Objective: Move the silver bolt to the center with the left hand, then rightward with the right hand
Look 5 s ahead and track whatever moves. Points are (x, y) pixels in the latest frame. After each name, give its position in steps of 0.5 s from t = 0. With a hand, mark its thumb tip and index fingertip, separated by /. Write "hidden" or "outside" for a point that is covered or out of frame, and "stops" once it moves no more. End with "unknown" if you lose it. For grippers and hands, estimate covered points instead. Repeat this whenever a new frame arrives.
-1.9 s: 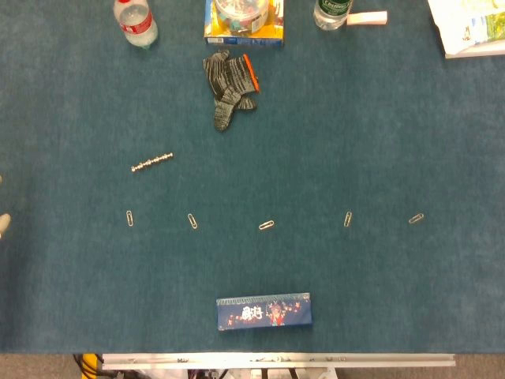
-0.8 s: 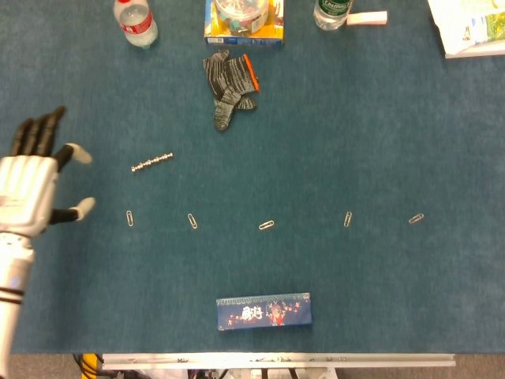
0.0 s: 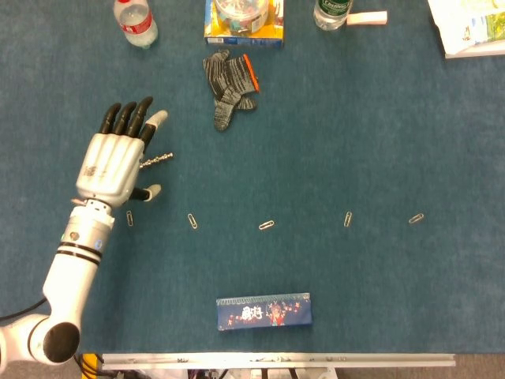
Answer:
left robot hand: (159, 186)/(166, 113) (163, 178)/(166, 103) (157, 178)/(161, 105) (152, 175)/(156, 103) (146, 172)/(149, 101) (140, 171)/(141, 100) (133, 155)/(130, 81) (155, 174)/(161, 119) (159, 176)/(161, 148) (159, 174)/(159, 156) (161, 170)/(162, 159)

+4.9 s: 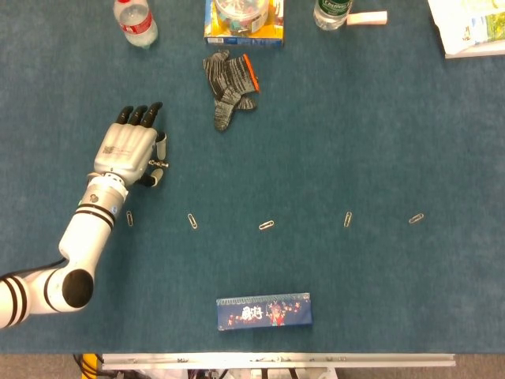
silver beaded bolt: (148, 162) (148, 162) (148, 163) (147, 163) (149, 164) (150, 168) (146, 184) (147, 208) (146, 217) (146, 218) (166, 221)
metal paper clip: (129, 218) (129, 218) (129, 218) (129, 218) (129, 218) (129, 218) (129, 218) hidden (129, 218) (132, 216) (153, 218)
left robot hand: (161, 170)/(162, 159) (161, 170)/(161, 159) (160, 169)/(161, 161) (160, 168)/(160, 162) (162, 170)/(162, 163) (165, 173)/(163, 166) (161, 188)/(160, 181) (163, 212)/(161, 205) (161, 220)/(159, 213) (161, 220)/(158, 214) (180, 224)/(178, 217)

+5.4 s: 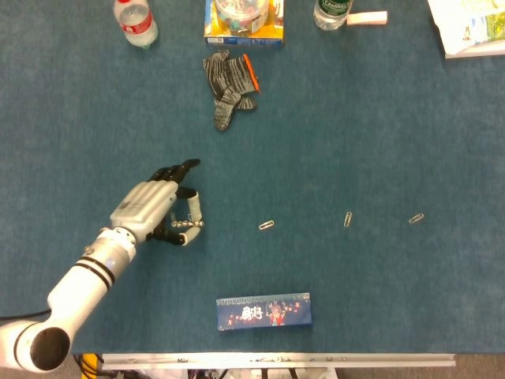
silver beaded bolt: (185, 224) (204, 226) (207, 225) (218, 213) (240, 202) (269, 191) (289, 176) (311, 169) (328, 171) stops
metal paper clip: (173, 220) (191, 221) (192, 219) (203, 208) (225, 197) (245, 193) hidden hidden (306, 168) stops
metal paper clip: (193, 221) (193, 221) (193, 220) (204, 210) (226, 199) (246, 194) hidden hidden (306, 169) stops
left robot hand: (198, 227)/(196, 220) (216, 229)/(215, 222) (219, 228)/(217, 221) (230, 218)/(229, 210) (252, 207)/(251, 200) (281, 196)/(281, 189) (300, 182)/(300, 175) (313, 171)/(320, 141) (301, 169)/(320, 101) (224, 172)/(243, 98) (103, 189)/(109, 116)

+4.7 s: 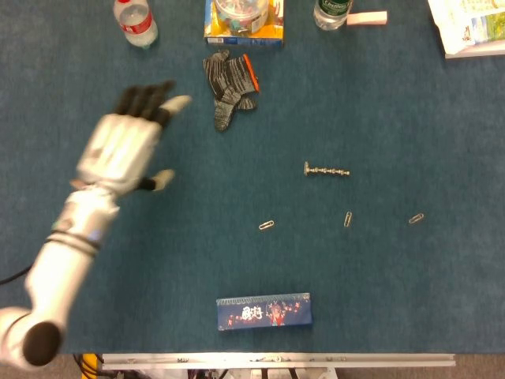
left robot hand: (173, 173)/(189, 99) (57, 200)/(55, 128) outside outside outside outside outside outside outside outside outside
right robot hand: outside outside outside (399, 177)/(400, 144) (376, 182)/(374, 153) (373, 185)/(371, 157) (362, 185)/(359, 159) (359, 184)/(356, 159) (352, 183)/(349, 161) (347, 182)/(344, 163) (345, 180)/(342, 164)

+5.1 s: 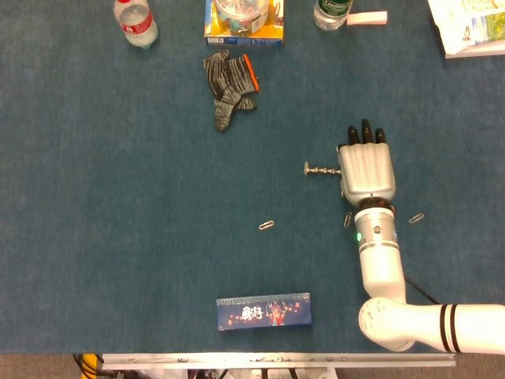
silver beaded bolt: (328, 171) (328, 171) (328, 171) (328, 171) (328, 171) (327, 172) (332, 169) (338, 168) (344, 171) (350, 185) (365, 203)
metal paper clip: (306, 168) (306, 168) (306, 168) (306, 168) (307, 168) (306, 170) (311, 169) (319, 168) (325, 171) (330, 184) (344, 202)
metal paper clip: (306, 169) (306, 169) (306, 169) (306, 169) (307, 169) (306, 171) (312, 170) (319, 170) (326, 172) (331, 186) (346, 204)
right robot hand: (344, 180)/(342, 164) (343, 178)/(341, 165) (340, 176)/(339, 167) (340, 175)/(339, 168) (340, 175)/(339, 168) (340, 175)/(339, 169) (345, 172)/(344, 165) (348, 171)/(347, 164) (353, 174)/(352, 166) (360, 188)/(359, 180) (376, 207)/(375, 199)

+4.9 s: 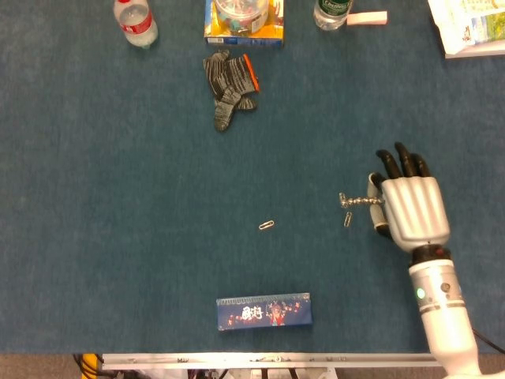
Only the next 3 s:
silver beaded bolt: (364, 201) (371, 212) (369, 212) (372, 203) (399, 164) (410, 138) (404, 135)
metal paper clip: (342, 200) (350, 211) (349, 211) (352, 202) (378, 163) (408, 128) (414, 117)
metal paper clip: (344, 202) (352, 212) (351, 213) (353, 204) (379, 165) (408, 129) (414, 119)
metal paper clip: (348, 220) (348, 220) (349, 218) (352, 209) (378, 170) (410, 132) (416, 120)
right robot hand: (375, 205)/(373, 197) (381, 215)/(380, 208) (379, 215)/(377, 208) (382, 207)/(380, 199) (410, 168)/(409, 160) (431, 138)/(435, 98) outside

